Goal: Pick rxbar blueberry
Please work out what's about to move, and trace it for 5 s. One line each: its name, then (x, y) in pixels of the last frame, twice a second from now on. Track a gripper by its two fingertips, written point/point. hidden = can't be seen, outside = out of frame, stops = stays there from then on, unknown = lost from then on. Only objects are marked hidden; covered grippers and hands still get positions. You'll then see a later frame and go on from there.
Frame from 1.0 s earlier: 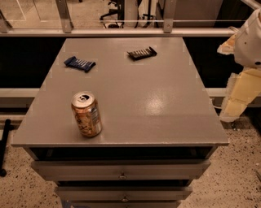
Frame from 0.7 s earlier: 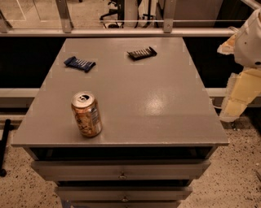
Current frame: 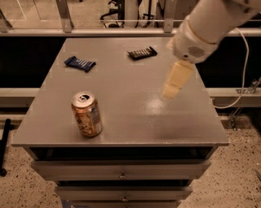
blue rxbar blueberry bar: (80, 65) (80, 65) (80, 65) (80, 65) (80, 65) (80, 65) (80, 64) (81, 64) (81, 63) (83, 61) (82, 52)
robot gripper: (166, 99)/(168, 46) (137, 92)/(148, 44) (121, 86)/(134, 44) (100, 80)/(116, 44) (89, 76)/(106, 46) (78, 73)/(95, 48) (75, 71)/(90, 51) (76, 69)/(86, 55) (78, 67)/(83, 59) (80, 65)/(85, 57) (81, 57)/(86, 48)

